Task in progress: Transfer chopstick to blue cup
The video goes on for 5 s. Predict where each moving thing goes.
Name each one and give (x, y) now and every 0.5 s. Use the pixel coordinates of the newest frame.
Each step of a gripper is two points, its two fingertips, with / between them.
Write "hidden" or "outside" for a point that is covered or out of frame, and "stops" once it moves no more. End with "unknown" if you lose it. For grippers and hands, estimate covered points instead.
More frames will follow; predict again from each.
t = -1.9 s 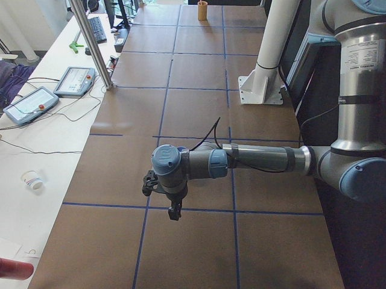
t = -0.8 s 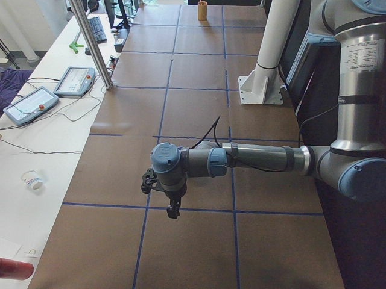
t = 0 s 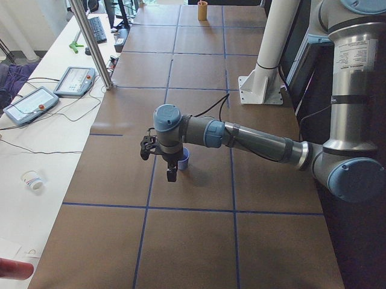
blue cup: (183, 158) (183, 158) (182, 158) (182, 158) (182, 158) (181, 143) (179, 117) (186, 85) (188, 81) (190, 83) (191, 84)
robot's left gripper: (174, 180)/(176, 160) (177, 167)/(177, 148) (178, 172)/(177, 154) (182, 171)/(181, 155) (183, 168)/(183, 160) (183, 158)/(183, 158) (181, 122)/(181, 122) (188, 85)/(188, 84) (190, 81)/(190, 81) (194, 84)/(193, 83) (195, 85)/(193, 78)

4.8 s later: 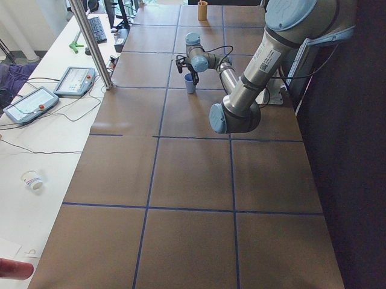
tan wooden holder: (203, 11) (203, 11) (203, 11) (203, 11) (203, 11) (203, 11) (204, 10) (206, 10) (208, 9) stops
robot's left gripper: (195, 85)/(194, 80) (191, 83)/(187, 73) (182, 79)/(179, 68) (178, 78)/(175, 66) (178, 77)/(175, 65) (179, 76)/(176, 64) stops
robot's right gripper: outside outside (193, 1)/outside outside (204, 2)/outside (201, 1)/outside outside outside outside outside outside

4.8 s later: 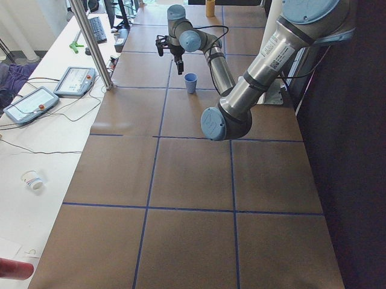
pink chopstick: hidden hidden hidden (173, 20) (179, 40) (184, 54) hidden hidden hidden hidden hidden
robot's left gripper: (180, 75)/(177, 63) (179, 79)/(177, 67) (170, 91)/(170, 79) (160, 104)/(163, 92) (155, 118)/(160, 105) (156, 120)/(161, 108) (158, 122)/(163, 108) (159, 122)/(164, 109) (159, 123)/(163, 110) (158, 137)/(163, 122) (154, 175)/(161, 156)
robot's right gripper: outside outside outside (158, 12)/(158, 12) (169, 36)/(170, 35) (170, 52)/(170, 52) (170, 58)/(170, 58) (171, 59)/(171, 56) (175, 56)/(176, 47) (181, 34)/(180, 27) (178, 15)/(176, 8)

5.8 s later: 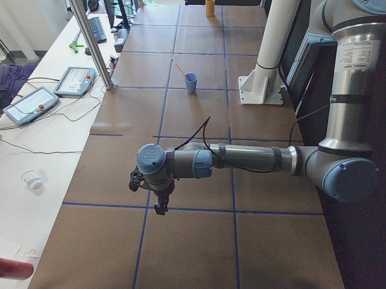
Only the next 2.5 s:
robot's left gripper: (166, 210)/(173, 188) (172, 214)/(175, 192) stops
robot's right gripper: (187, 7)/(185, 2) (190, 9)/(189, 4) (190, 7)/(190, 3) (190, 3)/outside stops

